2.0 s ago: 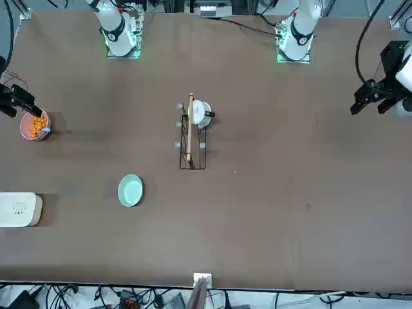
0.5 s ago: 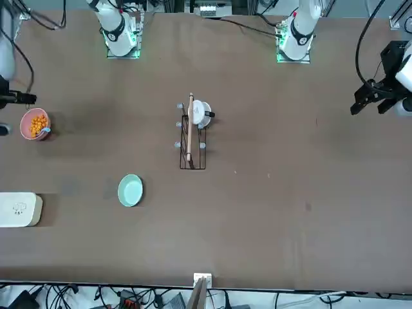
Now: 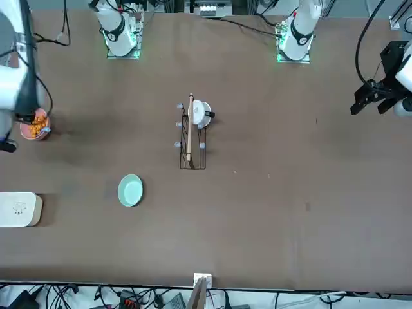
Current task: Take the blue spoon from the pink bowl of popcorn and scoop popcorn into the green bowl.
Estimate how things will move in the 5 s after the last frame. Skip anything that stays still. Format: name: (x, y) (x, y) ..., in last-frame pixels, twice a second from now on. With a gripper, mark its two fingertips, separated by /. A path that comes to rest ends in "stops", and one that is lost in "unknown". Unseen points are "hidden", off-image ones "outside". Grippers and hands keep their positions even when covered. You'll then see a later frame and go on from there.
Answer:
left gripper: (31, 117)/(24, 119) (23, 115)/(31, 126) (22, 114)/(35, 127) (29, 117)/(43, 130) (36, 118)/(48, 131) (36, 119)/(47, 131) (39, 120)/(47, 130) (42, 122)/(46, 127) (43, 121)/(46, 126) (43, 120)/(45, 125) (42, 120)/(43, 124)

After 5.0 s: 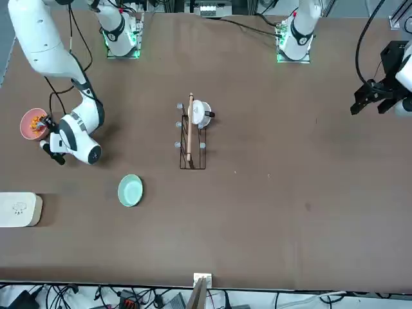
blue spoon: (39, 126) (35, 130) (41, 148) (58, 160) (79, 165) (99, 170) (116, 176) (126, 182) (130, 184) hidden hidden
orange popcorn piece: (34, 127) (30, 129) (35, 148) (51, 161) (71, 167) (91, 173) (108, 180) (120, 187) (125, 189) hidden hidden
orange popcorn piece: (34, 131) (27, 133) (33, 152) (49, 165) (70, 171) (90, 177) (107, 185) (121, 192) (127, 195) stops
orange popcorn piece: (37, 129) (31, 132) (38, 150) (54, 163) (74, 169) (94, 174) (111, 182) (125, 191) (131, 194) hidden (140, 188)
left gripper: (42, 120)/(43, 124) (39, 124)/(40, 128) (47, 139)/(47, 144) (63, 149)/(65, 154) (84, 152)/(87, 158) (106, 155)/(109, 162) (120, 160)/(125, 166) (128, 168)/(133, 172) (129, 169)/(134, 173) (125, 167)/(129, 171) (92, 152)/(96, 155)

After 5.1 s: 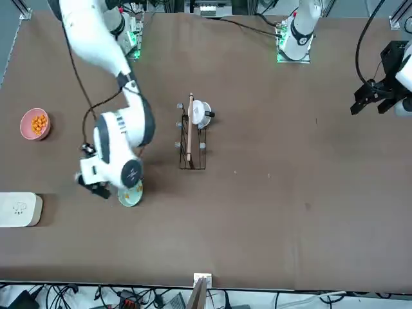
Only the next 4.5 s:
left gripper: (82, 147)/(86, 150) (53, 138)/(56, 140) (28, 129)/(32, 131) (26, 121)/(34, 128) (24, 113)/(36, 124) (37, 112)/(48, 127) (67, 116)/(68, 136) (67, 118)/(59, 129) (67, 119)/(50, 122) (67, 120)/(42, 117)

